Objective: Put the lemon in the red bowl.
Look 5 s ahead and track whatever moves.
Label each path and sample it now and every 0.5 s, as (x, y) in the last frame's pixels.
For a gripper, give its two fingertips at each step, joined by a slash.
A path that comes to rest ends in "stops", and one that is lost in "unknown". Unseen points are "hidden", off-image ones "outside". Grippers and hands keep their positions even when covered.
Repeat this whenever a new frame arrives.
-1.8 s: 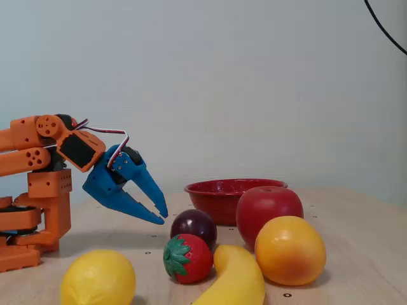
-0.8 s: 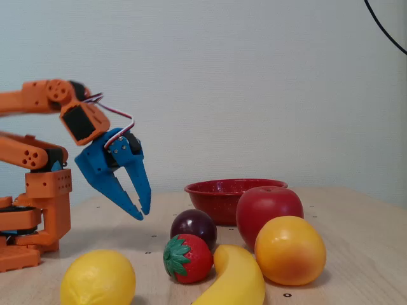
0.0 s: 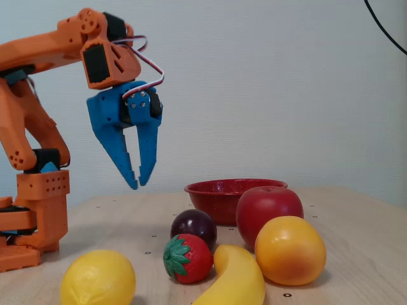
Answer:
blue gripper: (135, 189)/(143, 185) (105, 202)/(121, 201) (78, 218)/(146, 210) (57, 237)/(186, 189) (51, 260)/(192, 200) (50, 285)/(192, 220) (52, 303)/(194, 236) (51, 304)/(191, 247) (51, 304)/(189, 254) (51, 304)/(173, 273) (51, 304)/(157, 292)

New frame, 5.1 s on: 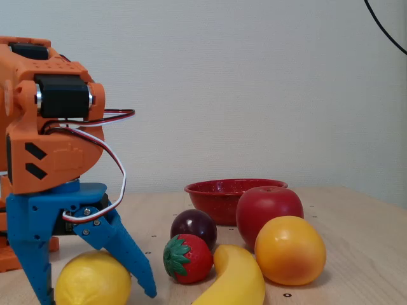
yellow lemon: (93, 287) (85, 287) (90, 287) (148, 225) (207, 164) (241, 139) (236, 165) (232, 185) (233, 198) (227, 198) (228, 198)
blue gripper: (52, 304)/(153, 296) (53, 304)/(144, 304) (53, 304)/(139, 300) (121, 245)/(189, 232) (189, 185)/(239, 164) (231, 160)/(265, 133) (228, 183)/(255, 158) (218, 190)/(243, 174) (208, 178)/(223, 170) (191, 151)/(198, 145) (162, 201)/(167, 194)

